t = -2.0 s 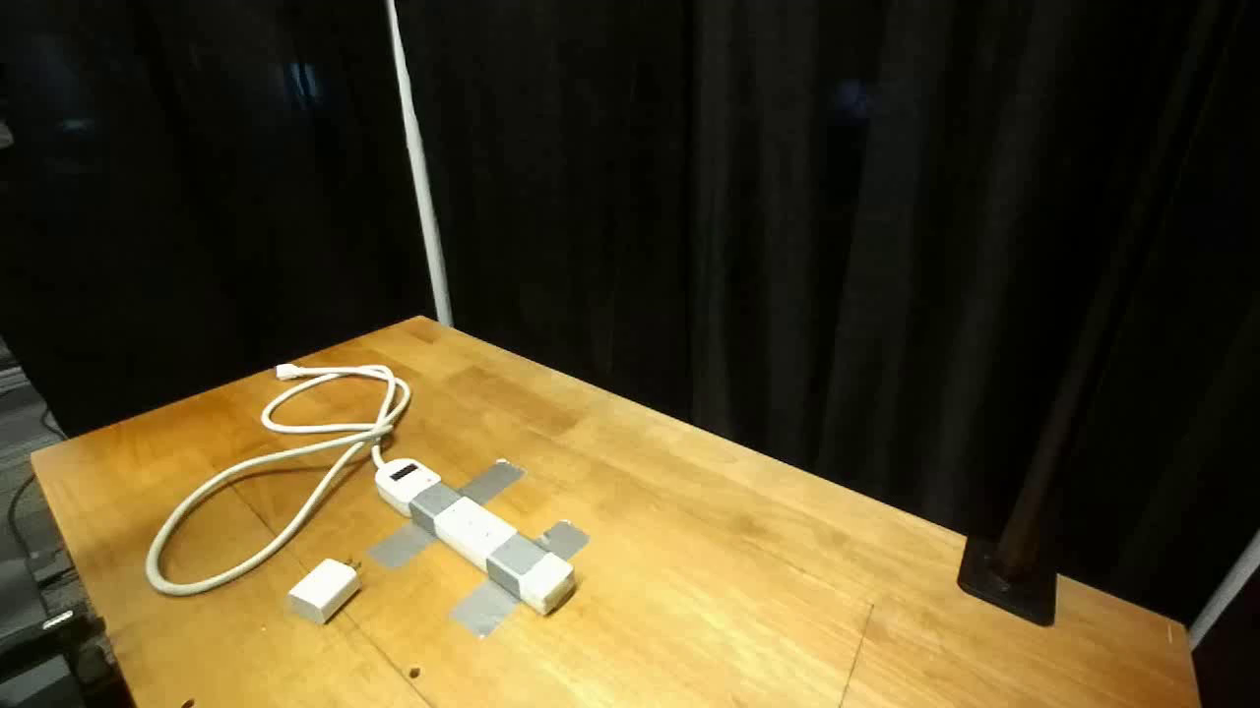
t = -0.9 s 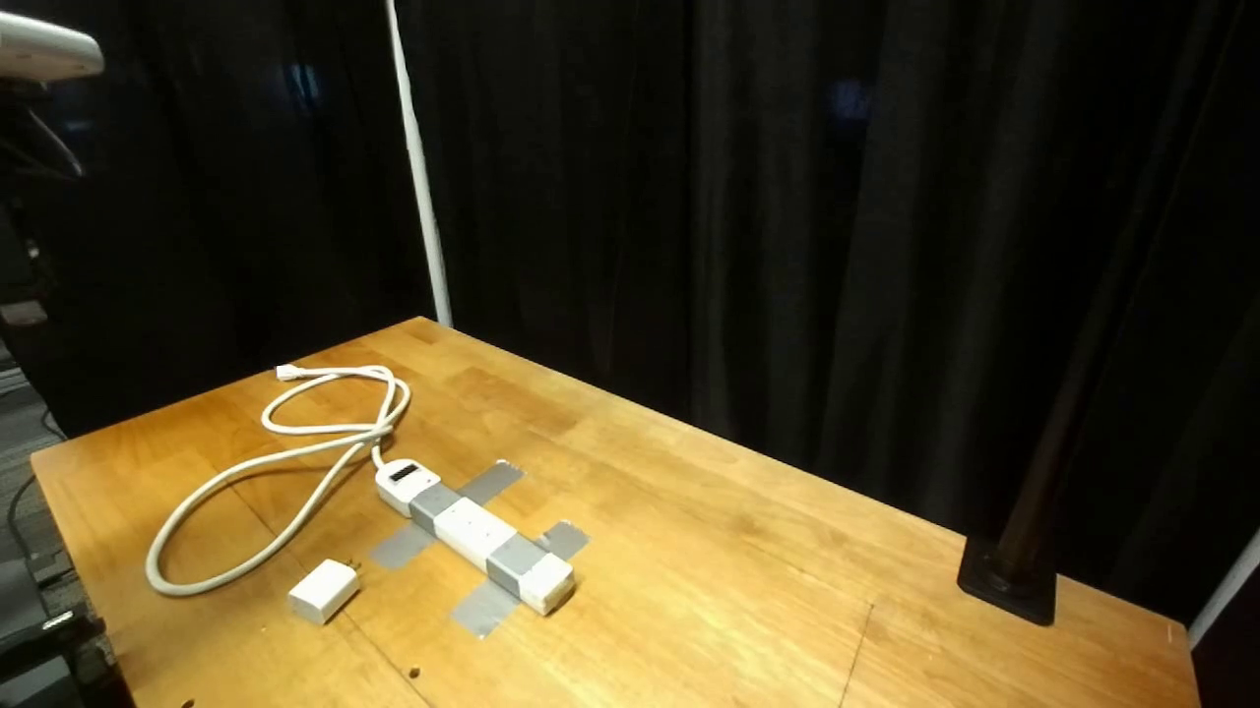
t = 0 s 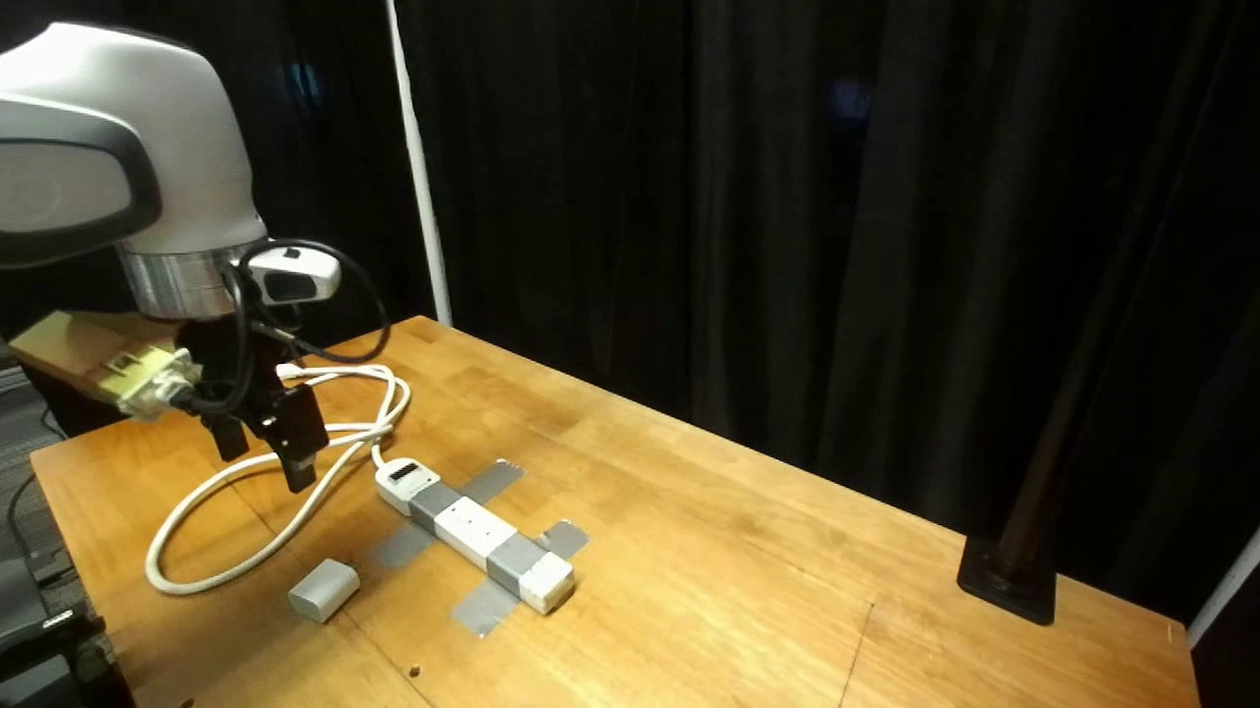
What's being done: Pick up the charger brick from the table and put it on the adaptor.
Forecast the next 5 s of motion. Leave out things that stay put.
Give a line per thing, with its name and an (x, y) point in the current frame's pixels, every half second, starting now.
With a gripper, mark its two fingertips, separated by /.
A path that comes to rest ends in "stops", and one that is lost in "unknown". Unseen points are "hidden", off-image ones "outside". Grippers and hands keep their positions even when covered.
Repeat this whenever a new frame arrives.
white charger brick: (325, 590) (325, 590) (325, 590) (325, 590) (312, 586) (286, 581) (245, 573) (294, 457) (334, 436) (373, 414) (437, 431)
gripper: (303, 485)/(239, 458) (299, 577)/(239, 543) (324, 608)/(270, 576) (339, 607)/(288, 576) (332, 613)/(305, 596) (293, 604)/(259, 589) (252, 608)/(210, 597) (313, 457)/(265, 466) (330, 413)/(279, 422) (405, 411)/(342, 427) (483, 427)/(433, 448)

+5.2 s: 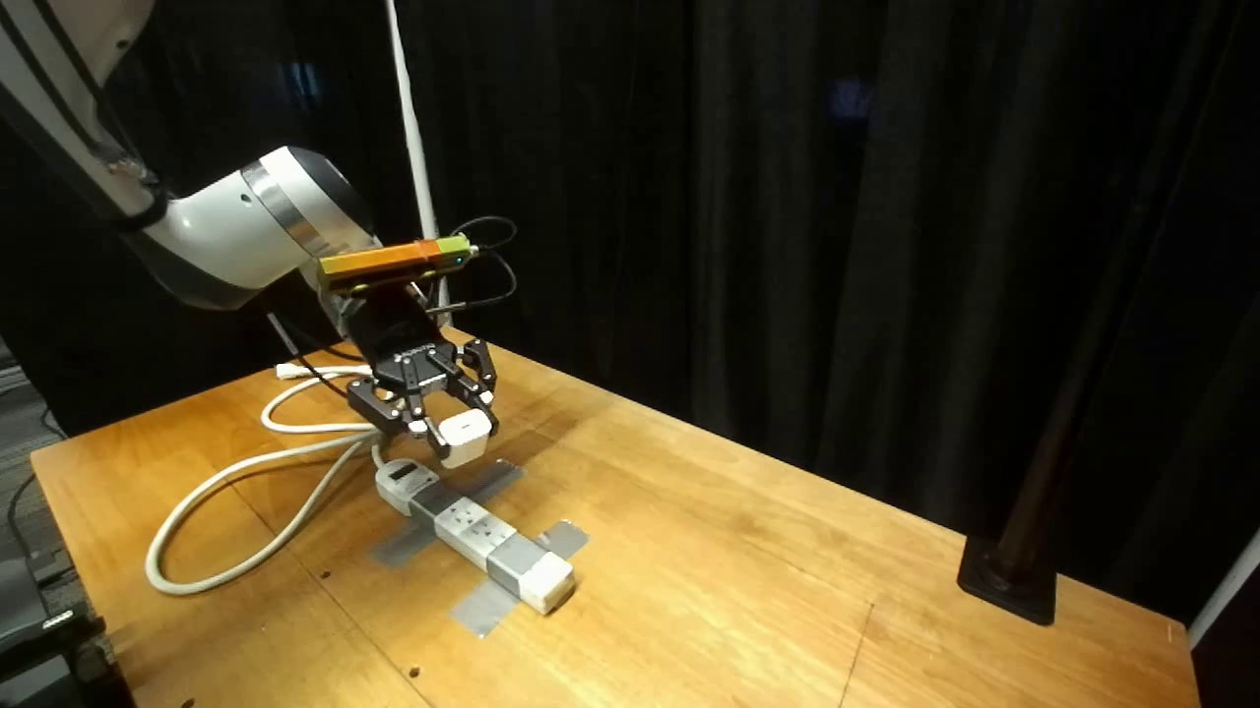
white charger brick: (463, 439) (495, 440) (482, 463) (472, 475) (468, 488) (470, 496) (476, 502) stops
gripper: (496, 428)/(453, 449) (525, 426)/(497, 443) (508, 451)/(480, 466) (501, 459)/(470, 476) (493, 478)/(458, 499) (499, 481)/(463, 504) (506, 487)/(470, 510) stops

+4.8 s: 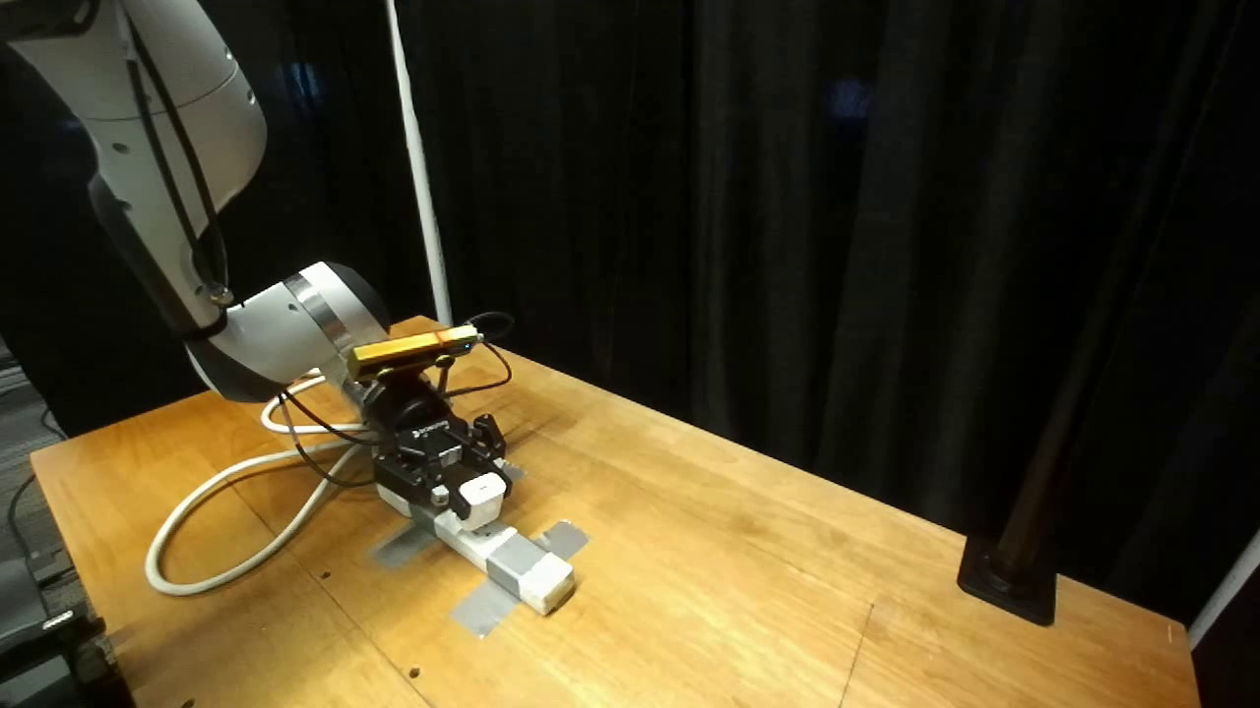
gripper: (508, 489)/(472, 508) (509, 488)/(473, 508) (510, 489)/(475, 507) (512, 489)/(477, 507) (515, 489)/(482, 507) (513, 489)/(480, 507) (509, 483)/(449, 519) (516, 443)/(449, 481) (561, 409)/(498, 450) (559, 440)/(505, 483) (488, 456)/(443, 485)

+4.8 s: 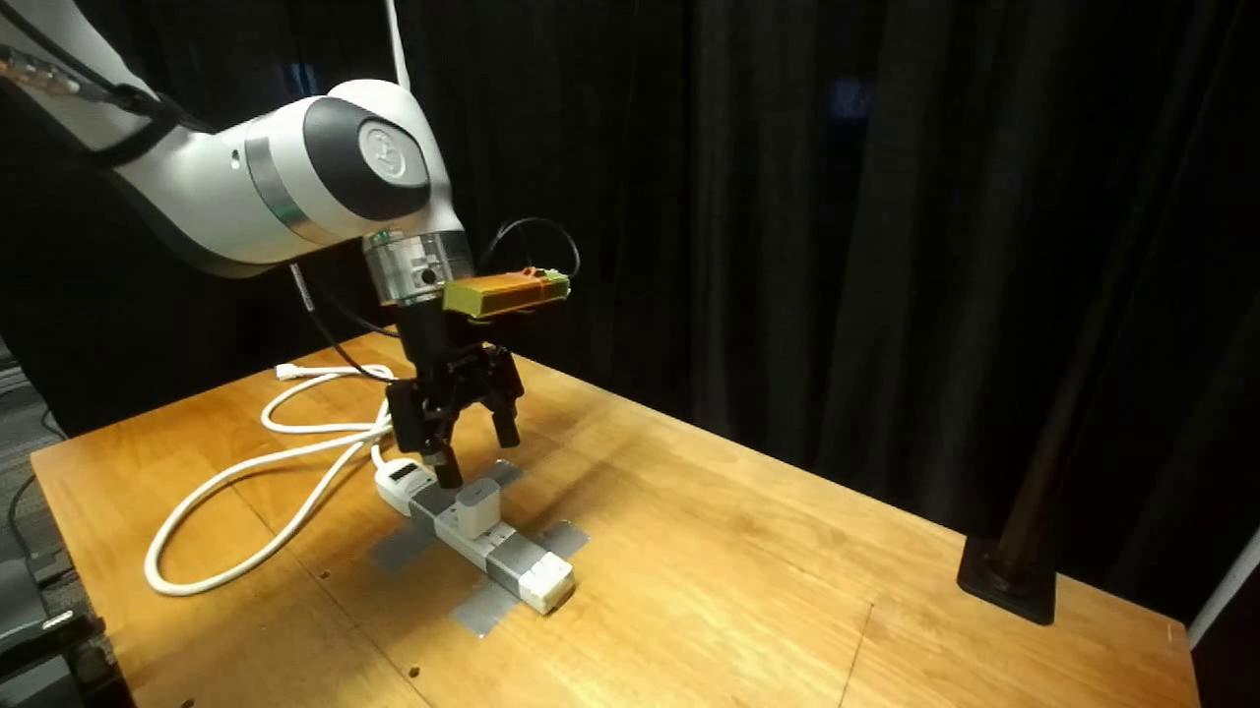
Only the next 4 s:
gripper: (513, 446)/(460, 485) (461, 458)/(435, 475) (453, 464)/(452, 464) (476, 474)/(475, 474) (480, 490)/(480, 491) (481, 489)/(480, 490) (473, 491)/(472, 492) (473, 492)/(472, 492) (480, 474)/(449, 504)

